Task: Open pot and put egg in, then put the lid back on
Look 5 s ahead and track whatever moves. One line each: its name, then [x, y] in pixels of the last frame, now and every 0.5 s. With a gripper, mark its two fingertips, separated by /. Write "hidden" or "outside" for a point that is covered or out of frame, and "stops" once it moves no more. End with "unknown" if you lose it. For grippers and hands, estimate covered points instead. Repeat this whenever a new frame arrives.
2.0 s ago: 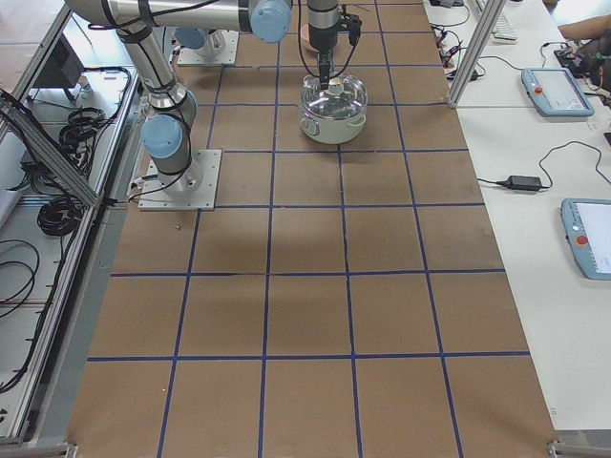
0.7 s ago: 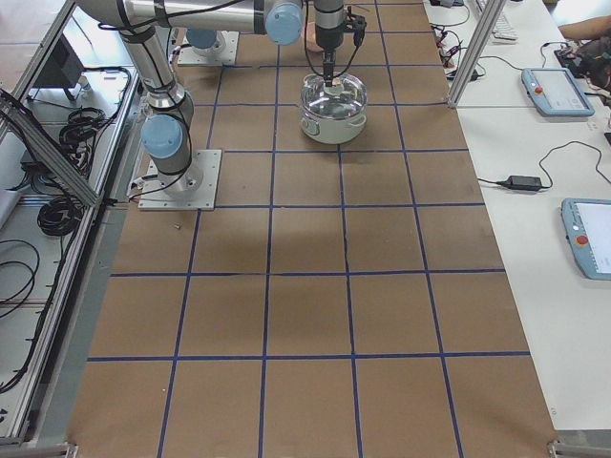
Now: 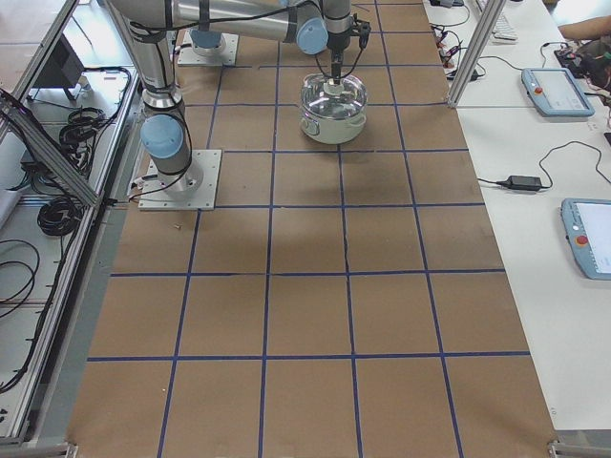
glass pot lid: [334, 94] [334, 94] [335, 93] [335, 92] [334, 99] [333, 107] [331, 112] stops
robot's left gripper: [316, 22]/[318, 33] [314, 31]/[316, 42] [313, 35]/[315, 46] [312, 36]/[315, 46] [312, 37]/[315, 47] [312, 42]/[314, 49] [312, 42]/[314, 49] [315, 38]/[317, 44] [322, 15]/[324, 22] [339, 19]/[338, 26] [347, 60]/[345, 69]
robot's right gripper: [339, 67]/[337, 85] [336, 77]/[334, 95] [336, 79]/[334, 95] [336, 80]/[335, 90] [340, 75]/[340, 84] [338, 89]/[339, 100] [333, 96]/[334, 108] stops

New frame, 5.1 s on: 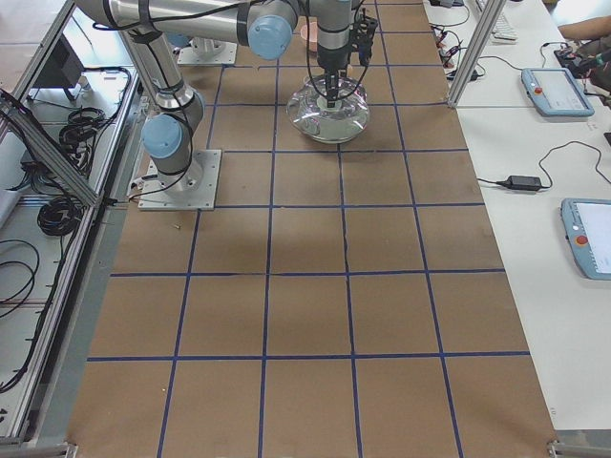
glass pot lid: [327, 111] [327, 110] [326, 110] [324, 105] [324, 97] [330, 87] [332, 85] [333, 88] [333, 92] stops
robot's left gripper: [346, 65]/[344, 74] [335, 95]/[332, 104] [337, 78]/[332, 90] [325, 2]/[321, 15] outside stops
robot's right gripper: [330, 95]/[331, 107] [329, 96]/[330, 108] [329, 96]/[330, 107] [328, 93]/[328, 104] [325, 74]/[325, 85] [331, 69]/[332, 79] [333, 69]/[335, 79] [333, 73]/[336, 83] [332, 79]/[335, 88] stops

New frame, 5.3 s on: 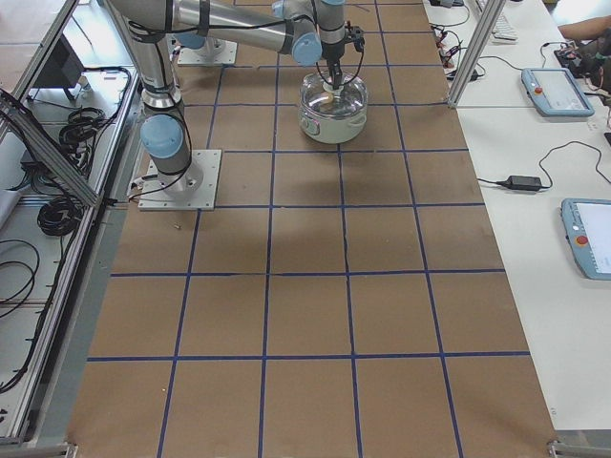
robot's right gripper: [333, 80]/[336, 90] [333, 80]/[336, 89] [333, 80]/[336, 90] [334, 80]/[336, 89] [333, 80]/[336, 89] [333, 80]/[336, 89] [333, 80]/[336, 89] [333, 78]/[337, 89] [335, 74]/[339, 90] [337, 68]/[341, 87] [326, 69]/[329, 89]

